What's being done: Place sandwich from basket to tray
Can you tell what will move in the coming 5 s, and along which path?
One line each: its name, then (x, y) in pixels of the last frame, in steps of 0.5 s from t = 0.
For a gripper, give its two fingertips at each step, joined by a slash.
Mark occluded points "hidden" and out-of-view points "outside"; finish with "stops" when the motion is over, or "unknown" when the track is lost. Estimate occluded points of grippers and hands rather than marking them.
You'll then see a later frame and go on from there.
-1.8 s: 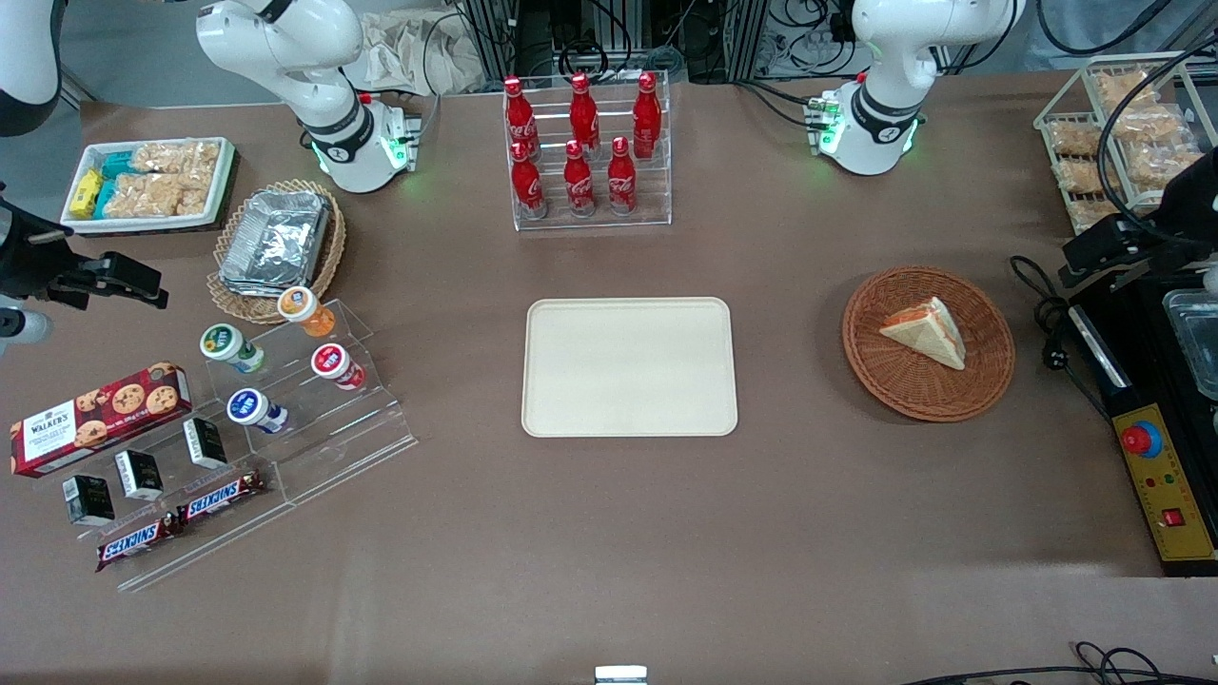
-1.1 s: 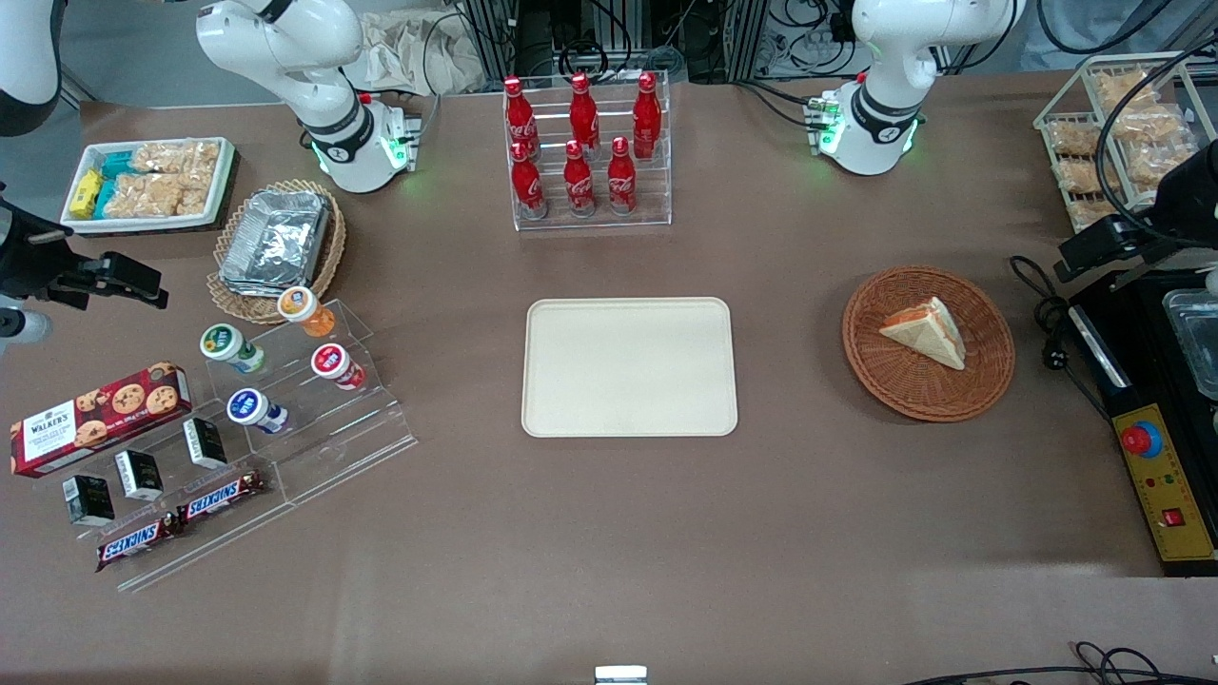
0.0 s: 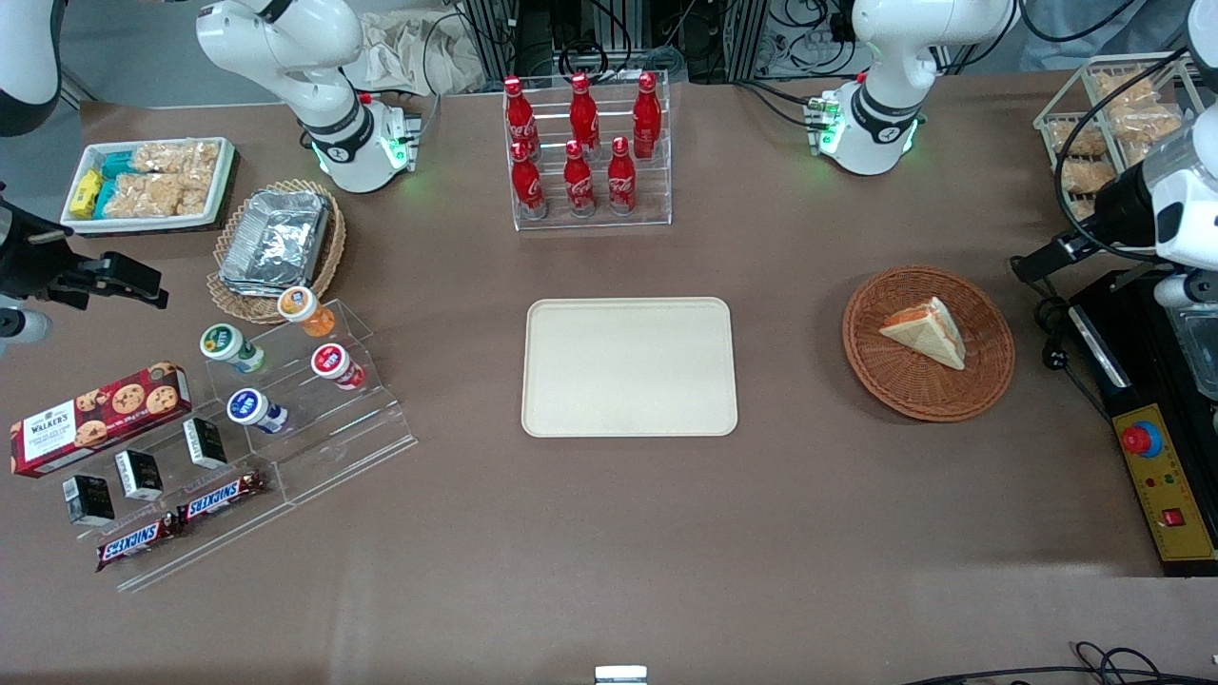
gripper: (1022, 276)/(1079, 242) (998, 285)/(1045, 249) (972, 304)/(1011, 265) (951, 314)/(985, 275) (934, 327)/(965, 289) (926, 338)/(952, 299) (922, 343)/(945, 303) (916, 344)/(938, 304) (913, 345)/(933, 311) (919, 340)/(928, 323) (937, 337)/(946, 325)

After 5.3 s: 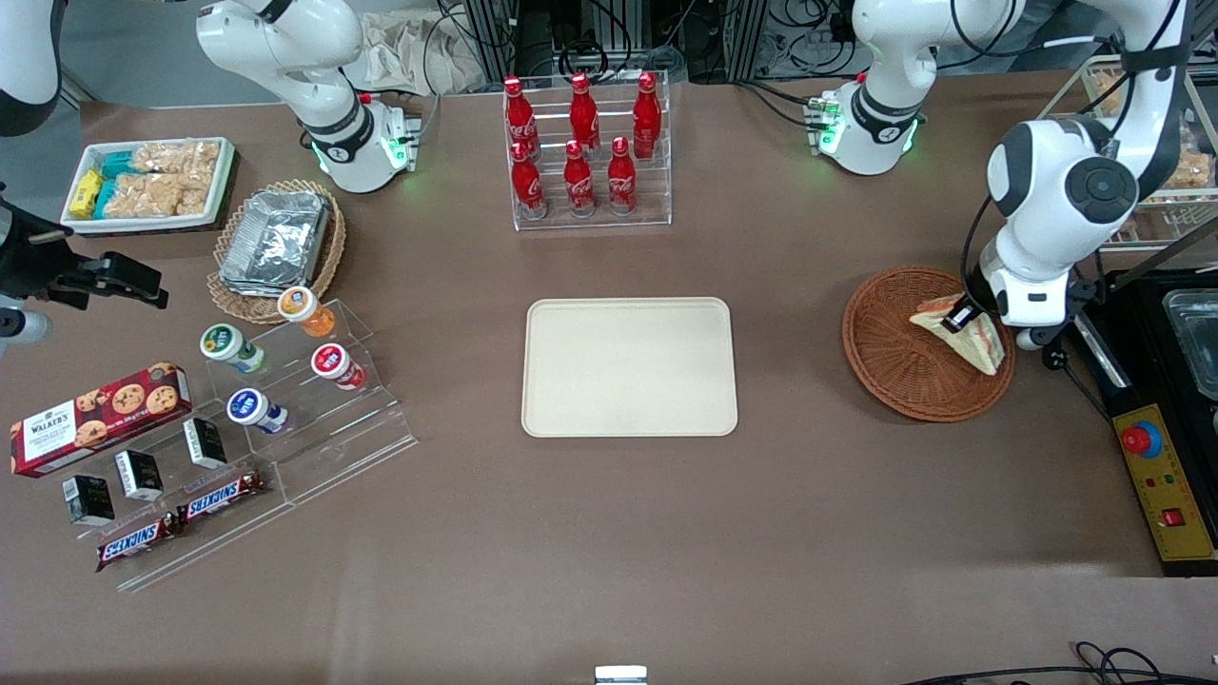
triangular sandwich: (963, 333) (931, 336) (899, 338) (822, 330) (753, 335) (722, 351) (714, 362) stops
gripper: (951, 326)/(960, 316) (953, 323)/(967, 314) (899, 320)/(915, 316) (814, 302)/(831, 301) (732, 304)/(748, 304) (707, 326)/(723, 327) (707, 340)/(722, 340) (702, 342)/(716, 343) (700, 342)/(717, 343) (684, 343)/(733, 345) (698, 359)/(754, 357)

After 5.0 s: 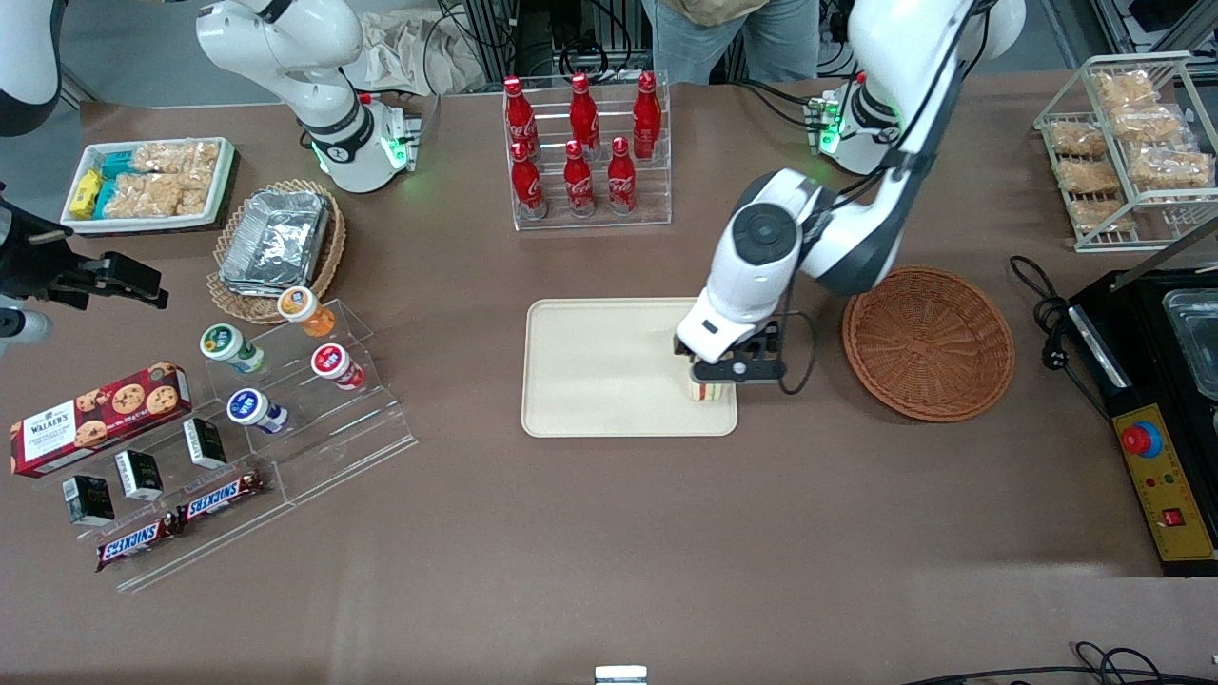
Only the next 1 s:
gripper: (694, 359)/(749, 357) (776, 372)/(838, 364) (881, 370)/(947, 358)

